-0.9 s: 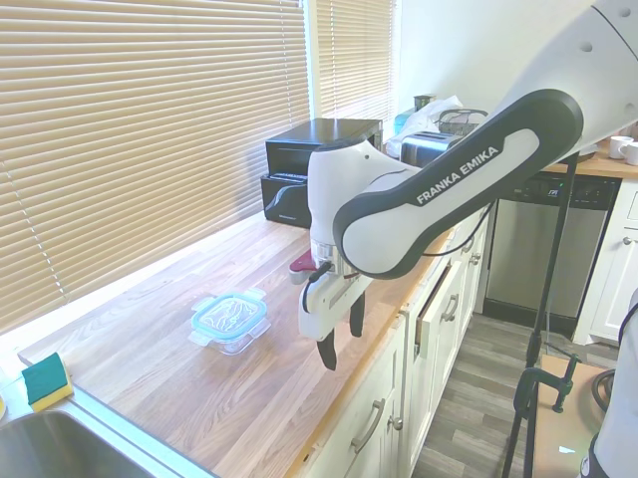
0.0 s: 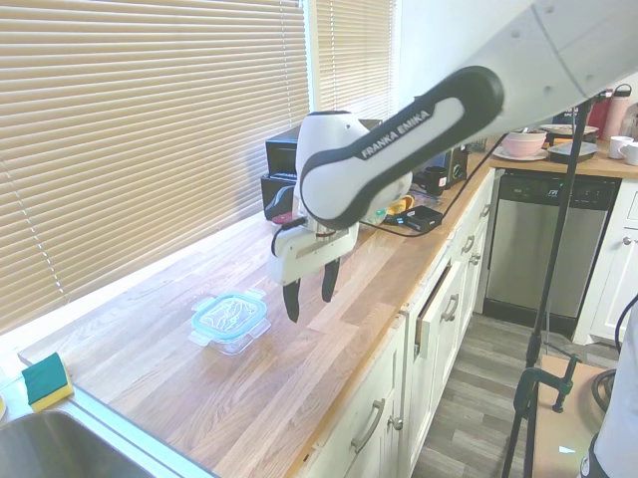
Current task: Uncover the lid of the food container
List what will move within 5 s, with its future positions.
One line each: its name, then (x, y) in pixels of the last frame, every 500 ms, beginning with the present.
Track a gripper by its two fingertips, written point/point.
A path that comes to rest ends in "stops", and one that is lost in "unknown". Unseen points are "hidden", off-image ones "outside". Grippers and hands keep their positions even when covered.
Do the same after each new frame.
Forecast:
clear lid with blue rim: (228, 316) (228, 316) (228, 316) (228, 316) (228, 316) (228, 316) (229, 314) (225, 315) (217, 313) (201, 313) (202, 354)
robot gripper: (295, 322)/(327, 302) (273, 311)/(302, 298) (250, 301)/(278, 294) (239, 302)/(266, 298) (239, 301)/(264, 300) (242, 300)/(260, 298) (245, 301)/(256, 298) (242, 298)/(249, 296) (231, 290)/(237, 288) (203, 289)/(209, 287) (211, 346)/(216, 341)

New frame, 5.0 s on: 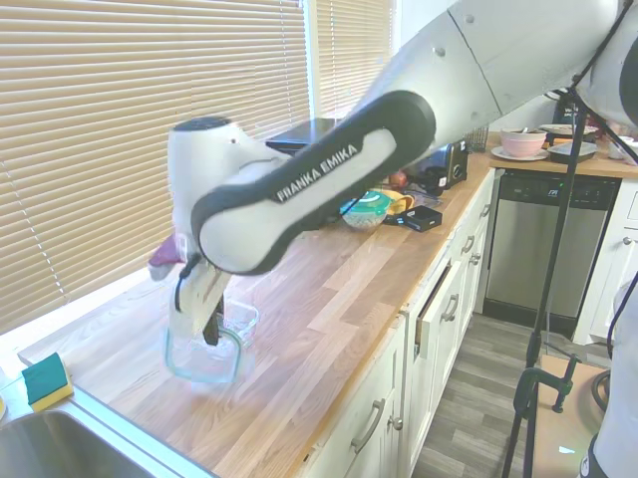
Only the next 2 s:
clear lid with blue rim: (202, 354) (223, 372) (221, 392) (227, 381) (231, 370)
robot gripper: (211, 346)/(216, 341) (230, 381)/(234, 377) (229, 403)/(231, 396) (222, 404)/(230, 381) (215, 404)/(229, 367)

